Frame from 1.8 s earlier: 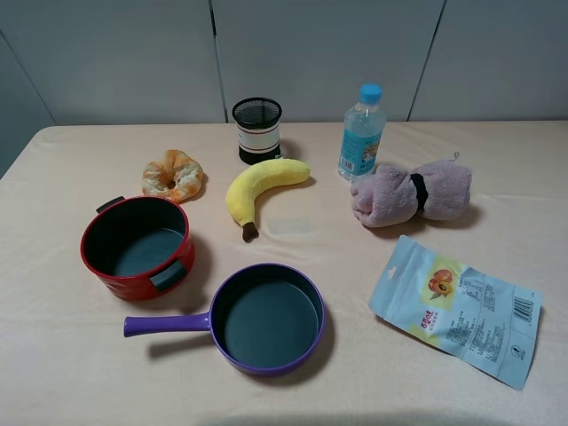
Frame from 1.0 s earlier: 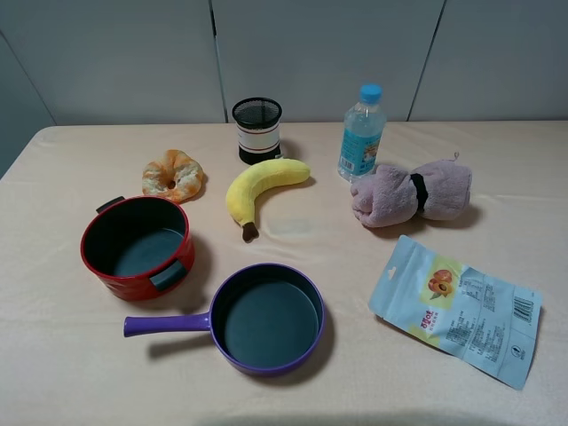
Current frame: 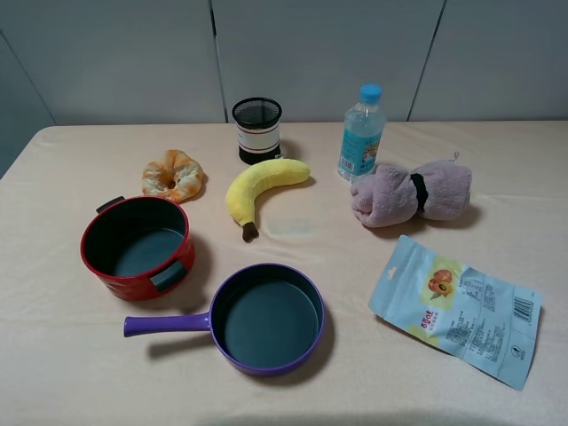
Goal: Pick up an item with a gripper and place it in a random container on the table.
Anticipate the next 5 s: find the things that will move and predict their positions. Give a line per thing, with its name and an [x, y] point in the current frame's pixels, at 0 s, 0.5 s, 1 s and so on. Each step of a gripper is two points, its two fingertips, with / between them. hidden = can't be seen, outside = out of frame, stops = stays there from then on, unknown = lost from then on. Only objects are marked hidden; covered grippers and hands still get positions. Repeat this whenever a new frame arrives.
black robot gripper: outside outside outside [0, 121]/[55, 130] [30, 126]/[83, 136] [78, 133]/[126, 146] [116, 142]/[158, 158] [140, 152]/[175, 172] [150, 162]/[182, 184] [157, 172]/[177, 185] [162, 178]/[172, 185]

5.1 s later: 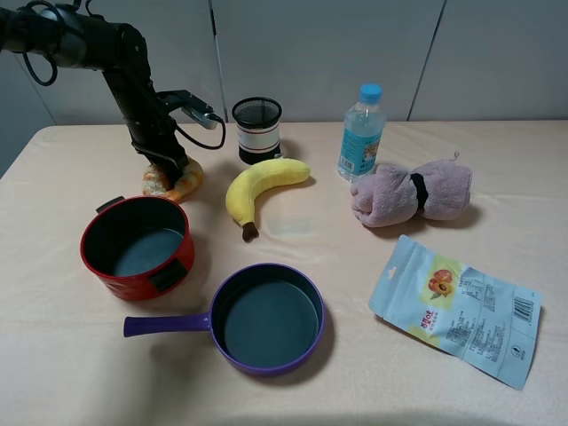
ring-shaped croissant: [173, 178] [171, 175] [165, 162] [152, 131] [141, 116] [132, 131] [125, 151] [125, 186] [126, 218] [135, 233] [145, 248]
black robot gripper: [162, 178]/[172, 185] [161, 171]/[172, 178] [156, 157]/[167, 163] [144, 127]/[154, 133] [132, 114]/[144, 119] [123, 128]/[135, 133] [115, 147]/[129, 153] [114, 183]/[128, 190] [112, 213]/[129, 222] [104, 212]/[140, 227] [96, 211]/[150, 232]

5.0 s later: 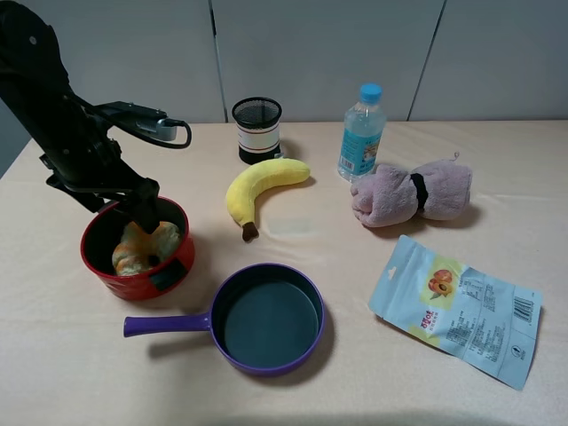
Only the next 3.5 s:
black robot gripper: [95, 211]/[151, 233] [60, 186]/[109, 202] [25, 160]/[67, 171] outside outside outside outside outside

